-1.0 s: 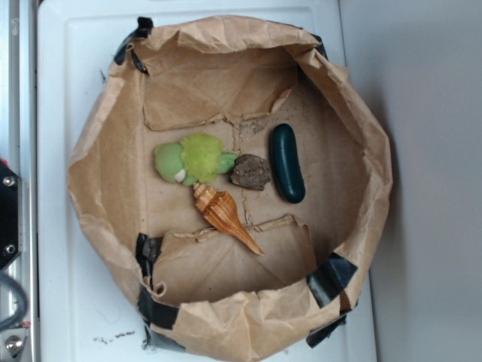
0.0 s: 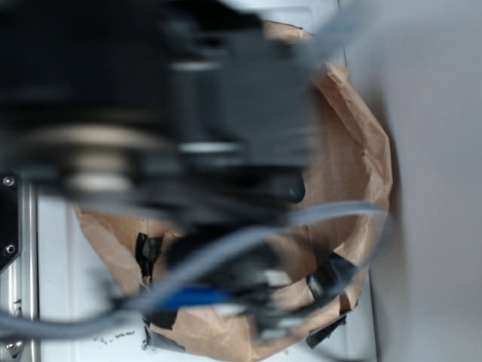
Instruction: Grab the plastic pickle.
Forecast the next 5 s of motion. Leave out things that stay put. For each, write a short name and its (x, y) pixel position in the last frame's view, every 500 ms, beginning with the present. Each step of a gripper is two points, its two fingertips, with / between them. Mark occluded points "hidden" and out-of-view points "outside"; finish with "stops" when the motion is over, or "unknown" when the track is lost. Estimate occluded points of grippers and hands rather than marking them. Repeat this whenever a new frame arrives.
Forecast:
black robot gripper: (271, 281)/(218, 128) (296, 291)/(254, 138) (298, 247)/(264, 132) (304, 226)/(268, 126) (309, 205)/(273, 121) (311, 204)/(274, 120) (315, 202)/(276, 118) (333, 192)/(288, 114) (339, 186)/(286, 122) (321, 191)/(272, 137) (313, 192)/(265, 142)

